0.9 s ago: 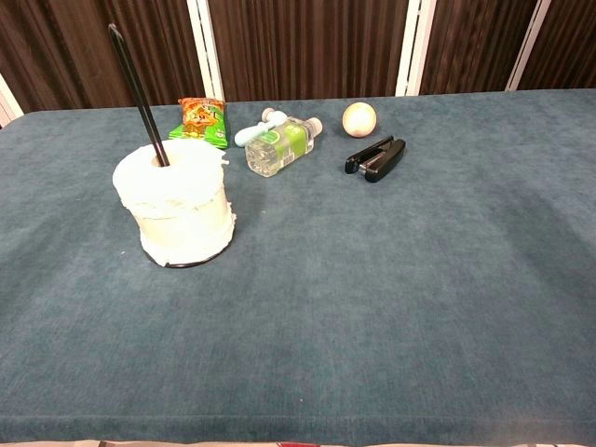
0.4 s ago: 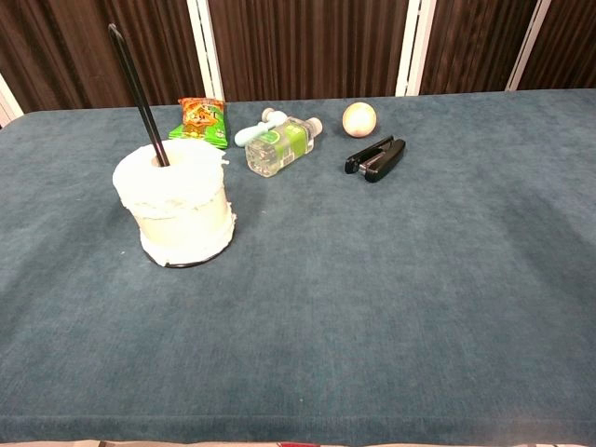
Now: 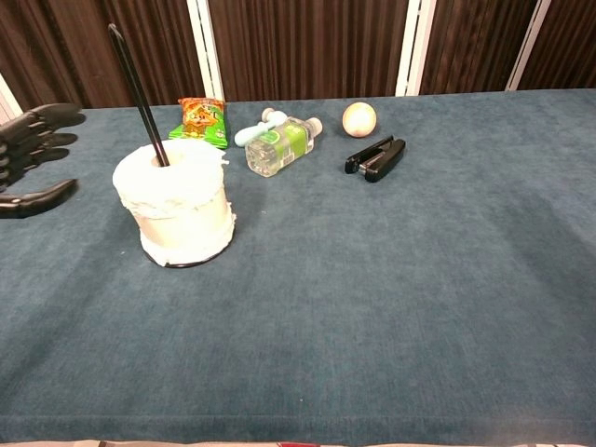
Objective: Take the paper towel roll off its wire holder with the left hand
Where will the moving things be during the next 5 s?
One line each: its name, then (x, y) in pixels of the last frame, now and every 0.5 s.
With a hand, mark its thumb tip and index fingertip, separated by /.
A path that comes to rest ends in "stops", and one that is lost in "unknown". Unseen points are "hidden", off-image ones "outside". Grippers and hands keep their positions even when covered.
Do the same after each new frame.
white paper towel roll: (176, 200) (176, 200) (182, 199) (186, 199) (190, 196) (183, 164) (153, 81) (96, 2) (38, 26) (91, 139) (107, 185)
black wire holder: (167, 168) (167, 168) (170, 168) (175, 166) (179, 163) (182, 161) (183, 158) stops
left robot hand: (75, 183)/(80, 108) (132, 194)/(125, 125) (173, 201)/(159, 138) (180, 201)/(172, 141) (186, 196)/(179, 141) (177, 162)/(163, 106) (143, 67)/(121, 34) outside outside (112, 196)/(111, 134) (103, 192)/(97, 121)

